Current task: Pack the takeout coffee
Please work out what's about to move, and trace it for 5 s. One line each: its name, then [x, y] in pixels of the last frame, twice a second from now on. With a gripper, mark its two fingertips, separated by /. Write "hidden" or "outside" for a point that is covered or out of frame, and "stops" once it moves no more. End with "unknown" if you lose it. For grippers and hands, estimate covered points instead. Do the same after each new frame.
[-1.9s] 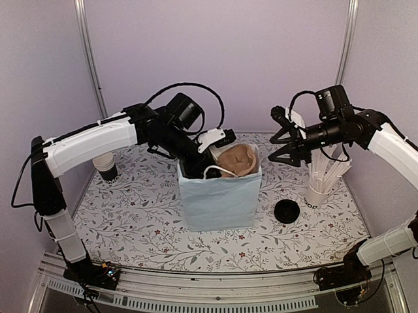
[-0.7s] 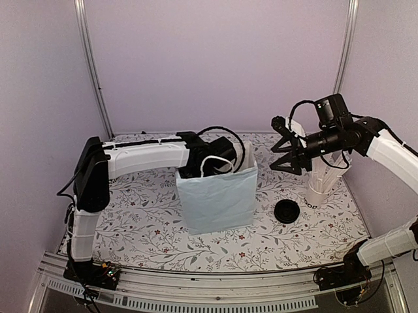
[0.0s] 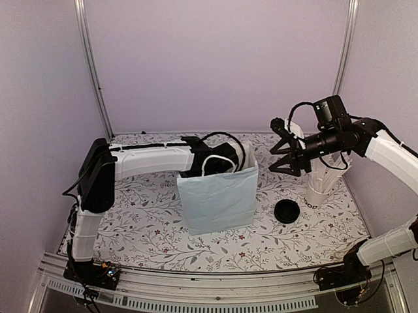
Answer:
light blue paper bag: [217, 189] [214, 193] [214, 188] [216, 187] [219, 193] [216, 197] [195, 178] [203, 210] stops
robot's left gripper: [213, 207]/[220, 218] [211, 188]/[225, 209] [215, 175]/[229, 197] [217, 171]/[236, 189] [229, 182]/[241, 194] [228, 167]/[243, 180] [212, 116]/[229, 127] [207, 134]/[225, 145] [164, 141]/[184, 154] [199, 223]/[211, 247] [191, 233]/[200, 248]
robot's right gripper: [270, 169]/[272, 153] [269, 170]/[270, 154] [267, 171]/[267, 155] [267, 171]/[266, 156] [256, 156]/[251, 135] [248, 169]/[242, 149] [257, 167]/[250, 145] [247, 174]/[241, 155] [249, 241]/[242, 222] [247, 229]/[246, 207] [261, 215]/[261, 192]

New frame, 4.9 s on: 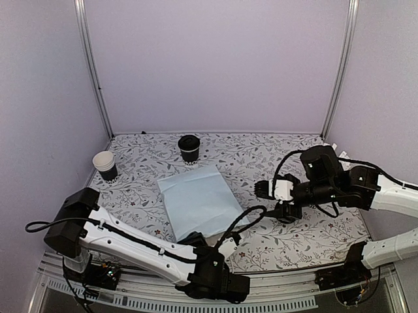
light blue paper bag: [204, 211] [204, 208] [214, 198] [223, 187] [215, 168] [210, 172] [210, 176] [227, 191] [235, 198] stops
brown cardboard cup carrier: hidden hidden hidden [233, 201] hidden [202, 183] [200, 181] hidden hidden hidden hidden
robot's left gripper: [193, 234]/[203, 250] [188, 222]/[188, 222] [192, 192]/[192, 192] [200, 172]/[200, 172] [192, 154]/[192, 154] [192, 156]/[192, 156] [189, 159]/[189, 159] [188, 147]/[192, 147] [184, 147]/[194, 150] [196, 140]/[209, 148] [220, 141]/[220, 141]
robot's right gripper: [261, 214]/[262, 192] [260, 211]/[261, 190] [260, 201]/[261, 180] [265, 190]/[264, 169] [259, 166]/[254, 143] [251, 162]/[246, 137] [269, 179]/[260, 150] [248, 145]/[248, 145] [231, 152]/[231, 152] stops

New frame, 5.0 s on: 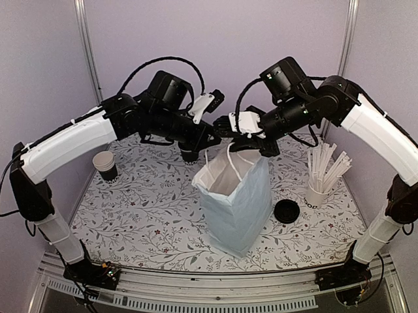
light blue paper bag: [235, 198] [192, 167] [217, 171] [185, 186] [175, 183] [174, 184] [174, 184] [174, 184] [176, 183] [181, 176] [185, 169]
robot's left gripper: [220, 141]/[220, 141] [213, 97]/[213, 97] [212, 98]/[212, 98] [197, 109]/[215, 118] [163, 91]/[184, 100] [159, 130]/[176, 142] [155, 123]/[173, 135] [149, 131]/[163, 142] [171, 128]/[172, 128] [173, 107]/[173, 107] [174, 108]/[174, 108]
robot's right gripper: [230, 150]/[230, 149] [207, 124]/[207, 123] [205, 128]/[205, 127] [206, 157]/[201, 133] [209, 159]/[204, 129] [195, 166]/[191, 140] [176, 171]/[174, 158] [171, 162]/[171, 162] [175, 159]/[175, 159] [181, 127]/[181, 127] [182, 130]/[182, 130]

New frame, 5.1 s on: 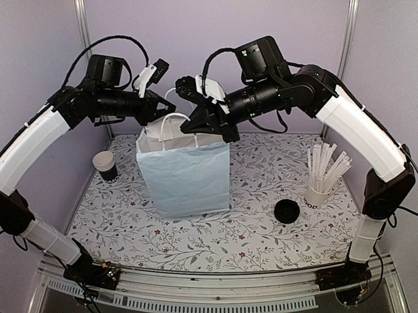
light blue paper bag: [185, 168] [183, 180] [180, 190] [181, 189] [186, 186] [199, 192] [210, 209] [217, 217] [225, 217] [238, 242] [233, 228]
brown cardboard cup carrier: hidden hidden hidden hidden hidden [197, 209] [203, 215] [204, 217] [222, 233] [226, 235] [222, 225]
robot's left gripper: [174, 108]/[174, 108] [176, 115]/[178, 117] [154, 120]/[172, 135] [153, 139]/[167, 155] [169, 155]/[170, 155] [186, 167]/[186, 167] [203, 191]/[203, 191] [204, 202]/[204, 202] [202, 190]/[202, 190] [224, 217]/[224, 217] [233, 253]/[233, 253]
robot's right gripper: [182, 130]/[182, 130] [183, 142]/[183, 142] [203, 164]/[199, 137] [246, 161]/[245, 141] [247, 166]/[246, 148] [248, 164]/[249, 148] [248, 169]/[249, 153] [249, 171]/[250, 156] [249, 172]/[250, 156] [250, 172]/[251, 156] [251, 175]/[252, 159]

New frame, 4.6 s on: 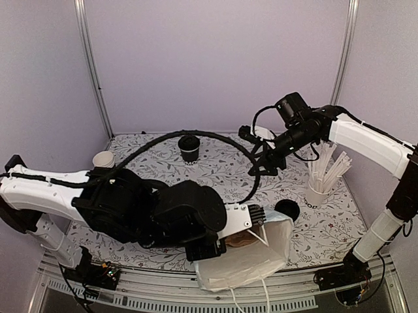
light blue paper bag: [240, 248] [231, 223] [222, 199] [222, 193] [221, 189] [216, 186] [202, 186] [186, 185] [176, 184] [172, 182] [172, 180]
brown cardboard cup carrier: [227, 235] [221, 222] [215, 210] hidden hidden hidden hidden hidden hidden hidden hidden
robot's left gripper: [229, 230]/[229, 231] [233, 251]/[233, 251] [189, 161]/[203, 180] [177, 132]/[193, 144] [179, 129]/[194, 139] [166, 120]/[181, 128] [132, 112]/[149, 119] [123, 124]/[142, 128] [141, 143]/[158, 148] [137, 136]/[153, 141] [141, 139]/[155, 143]
robot's right gripper: [250, 174]/[251, 157] [252, 174]/[253, 157] [253, 169]/[254, 152] [252, 149]/[255, 130] [248, 145]/[250, 126] [230, 145]/[231, 144] [194, 147]/[194, 147] [173, 141]/[173, 141] [170, 136]/[173, 125] [194, 131]/[195, 115] [206, 161]/[200, 141]

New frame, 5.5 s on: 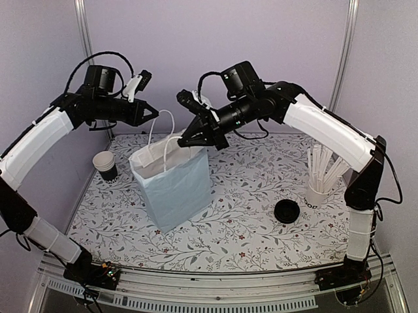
light blue paper bag: [173, 181] [176, 164] [170, 155] [177, 170] [165, 186] stops
robot's left gripper: [157, 114]/[157, 114] [149, 74]/[149, 74] [150, 72]/[150, 72] [155, 89]/[155, 89] [138, 91]/[157, 94] [130, 89]/[152, 90] [157, 111]/[175, 112] [170, 126]/[187, 128] [180, 134]/[197, 139] stops
robot's right gripper: [180, 144]/[180, 144] [177, 108]/[177, 108] [177, 106]/[177, 106] [177, 112]/[177, 112] [183, 128]/[183, 103] [216, 131]/[221, 111] [218, 134]/[228, 116] [216, 139]/[226, 122] stops

